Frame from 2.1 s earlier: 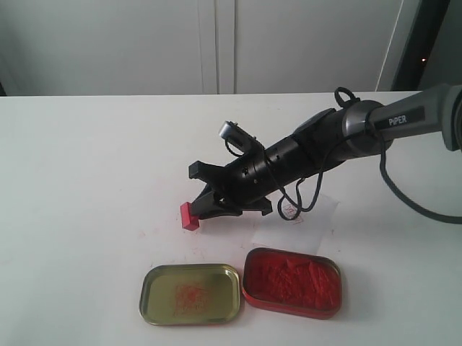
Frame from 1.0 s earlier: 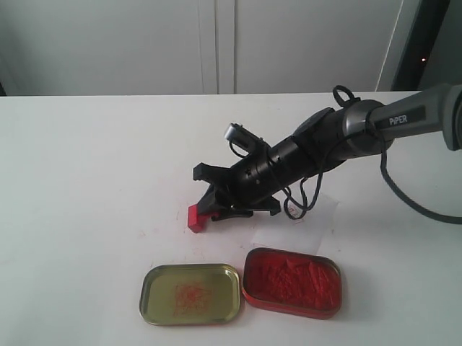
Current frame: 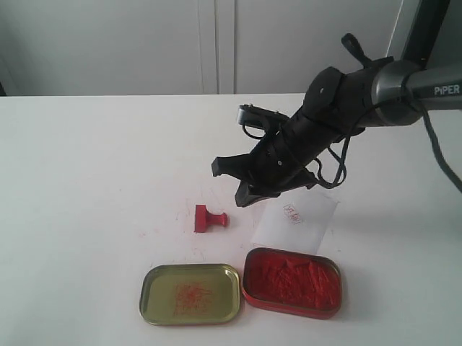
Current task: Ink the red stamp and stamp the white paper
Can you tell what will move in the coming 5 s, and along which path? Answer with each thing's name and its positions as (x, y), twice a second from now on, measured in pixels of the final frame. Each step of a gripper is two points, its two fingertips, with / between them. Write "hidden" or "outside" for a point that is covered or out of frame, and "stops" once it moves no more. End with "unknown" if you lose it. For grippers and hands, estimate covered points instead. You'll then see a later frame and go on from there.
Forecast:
robot's right gripper: (237, 202)/(237, 202) (263, 198)/(263, 198) (289, 193)/(289, 193) (338, 191)/(338, 191) (411, 178)/(411, 178) (446, 206)/(446, 206) (461, 201)/(461, 201) outside outside outside outside

